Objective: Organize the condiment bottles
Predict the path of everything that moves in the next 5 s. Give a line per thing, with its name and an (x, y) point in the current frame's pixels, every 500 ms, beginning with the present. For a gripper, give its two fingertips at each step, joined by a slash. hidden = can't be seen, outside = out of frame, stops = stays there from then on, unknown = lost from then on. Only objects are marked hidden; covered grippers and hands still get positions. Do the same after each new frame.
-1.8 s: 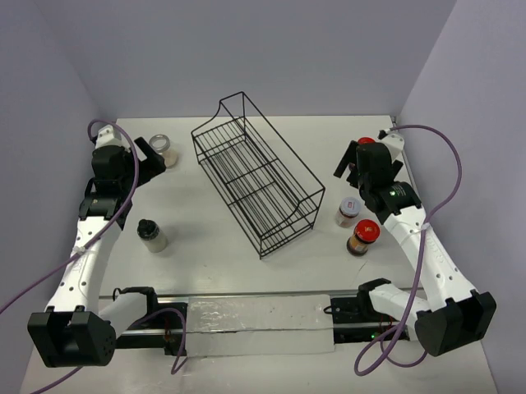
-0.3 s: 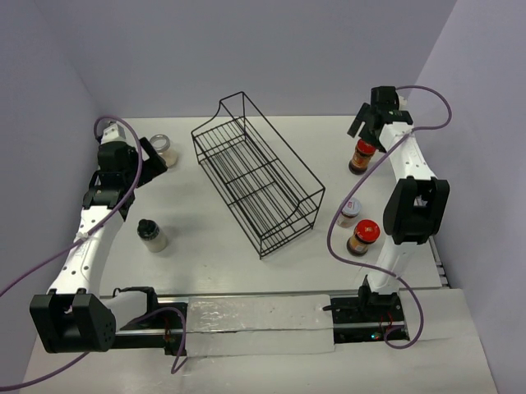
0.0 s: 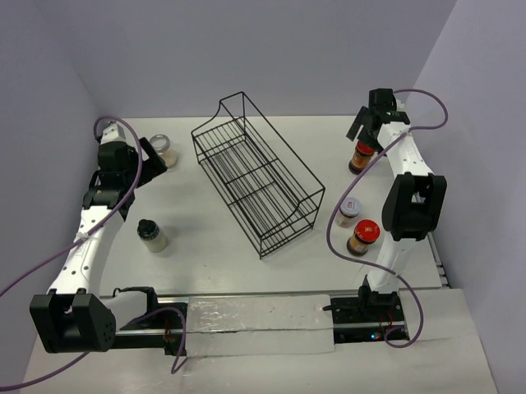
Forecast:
red-lidded sauce jar with orange label: (362, 156) (362, 156) (362, 156) (362, 156) (362, 156) (363, 156) (367, 145) (340, 120) (300, 115) (278, 128) (271, 137)
robot's right gripper: (355, 141)/(379, 153) (357, 145)/(380, 157) (355, 149)/(374, 159) (355, 146)/(376, 157) (356, 143)/(377, 154) (357, 147)/(375, 156) (359, 145)/(378, 154) (335, 99)/(359, 106) (289, 107)/(314, 108) (268, 120)/(292, 119) (260, 133)/(284, 130)

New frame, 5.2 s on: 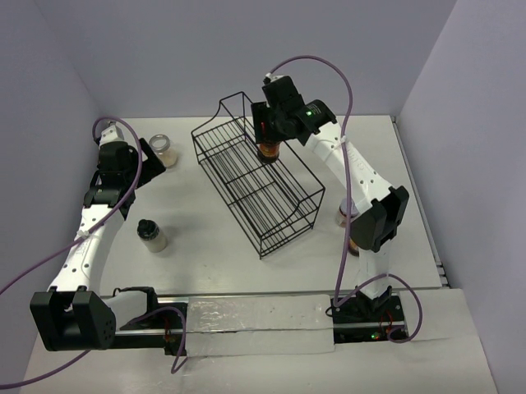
robot's right gripper: (258, 138)/(281, 134) (256, 141)/(279, 137) (256, 141)/(279, 138) (255, 141)/(279, 137) (252, 138)/(277, 135) (282, 111)/(314, 112) (363, 180)/(388, 195) (361, 202)/(385, 222) (362, 213)/(385, 234) (356, 223)/(379, 244) (358, 226)/(376, 243)

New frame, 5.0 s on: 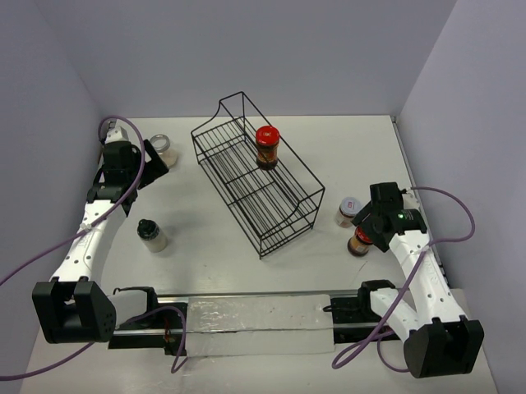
red-lidded sauce jar with yellow label: (364, 238) (372, 213) (345, 150) (320, 138) (303, 163) (299, 171) (294, 180) stops
robot's left gripper: (140, 178)/(165, 164) (140, 178)/(165, 164) (141, 179)/(165, 165) (140, 180)/(164, 166) (140, 180)/(165, 167) (141, 181)/(165, 167) (141, 181)/(165, 167) (141, 181)/(165, 167) (141, 181)/(166, 167) (139, 188)/(164, 174) (124, 208)/(148, 189)
robot's right gripper: (358, 226)/(376, 243) (365, 206)/(385, 222) (356, 131)/(381, 143) (305, 127)/(332, 130) (291, 152)/(317, 151) (286, 163)/(312, 162) (281, 172)/(306, 171) (280, 170)/(305, 170) (276, 166)/(305, 165) (281, 146)/(313, 146) (293, 148)/(326, 149)

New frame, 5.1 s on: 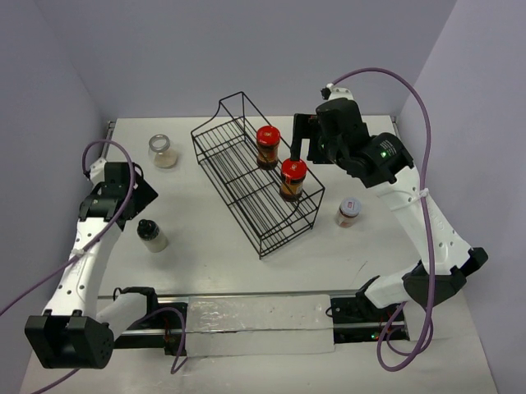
black-capped white shaker bottle: (152, 236) (152, 236) (152, 236) (152, 236) (154, 234) (162, 177) (192, 141) (207, 129) (210, 131) (217, 135) (220, 136)
robot's left gripper: (125, 217)/(148, 197) (133, 229)/(154, 207) (136, 238)/(155, 214) (140, 241)/(158, 218) (144, 240)/(157, 223) (144, 186)/(162, 175) (181, 127)/(199, 122) (190, 121)/(209, 117) (197, 125)/(216, 122) (207, 130)/(226, 129) (207, 126)/(234, 126)
robot's right gripper: (292, 149)/(326, 149) (292, 151)/(325, 151) (289, 153)/(323, 153) (288, 154)/(321, 154) (288, 154)/(321, 154) (289, 153)/(322, 153) (299, 153)/(333, 155) (304, 155)/(338, 158) (305, 155)/(339, 158) (306, 157)/(340, 161) (345, 165)/(377, 176)

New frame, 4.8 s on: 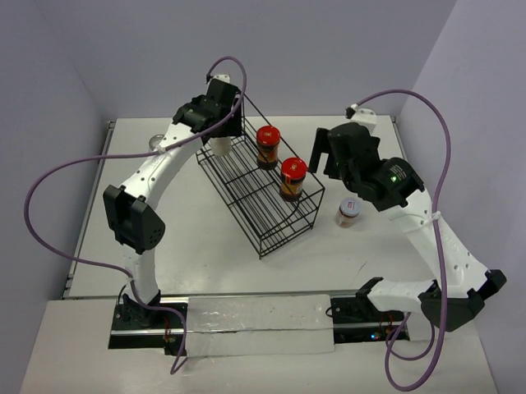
small white-lidded jar: (348, 212) (348, 212) (348, 212) (348, 212) (353, 210) (340, 146) (301, 131) (256, 160) (265, 189) (262, 198) (261, 200)
robot's left gripper: (207, 129)/(233, 130) (197, 118)/(225, 114) (167, 126)/(196, 113) (170, 128)/(198, 115) (169, 128)/(198, 115) (147, 130)/(175, 115) (126, 140)/(152, 124) (121, 147)/(146, 130) (123, 151)/(148, 135) stops
robot's right gripper: (316, 158)/(349, 163) (345, 183)/(373, 196) (340, 197)/(365, 210) (342, 201)/(362, 213) (348, 201)/(366, 211) (363, 129)/(385, 141) (285, 107)/(309, 111) (244, 146)/(268, 143) (254, 182)/(276, 178) (251, 188)/(273, 184) (249, 192)/(271, 187)

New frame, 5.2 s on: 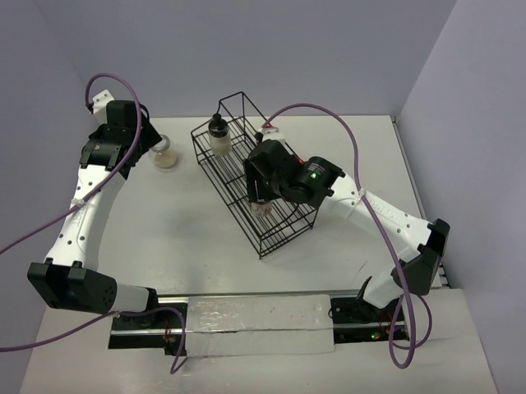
silver-lidded glass jar: (163, 152) (163, 152) (163, 152) (163, 152) (163, 152) (163, 152) (163, 152) (161, 152) (152, 142) (144, 133) (142, 131)
robot's left gripper: (125, 153)/(149, 137) (125, 154)/(150, 137) (125, 154)/(149, 138) (127, 156)/(151, 140) (143, 148)/(166, 136) (144, 152)/(167, 141) (147, 152)/(170, 142) (147, 152)/(168, 143) (154, 148)/(158, 146) (134, 137)/(158, 127) (116, 137)/(138, 123)
robot's right gripper: (249, 191)/(271, 187) (248, 200)/(270, 194) (245, 199)/(273, 193) (239, 178)/(271, 173) (252, 159)/(286, 155) (253, 160)/(288, 156) (252, 160)/(287, 157) (251, 161)/(286, 157) (251, 163)/(286, 159) (250, 166)/(285, 161) (252, 172)/(286, 166)

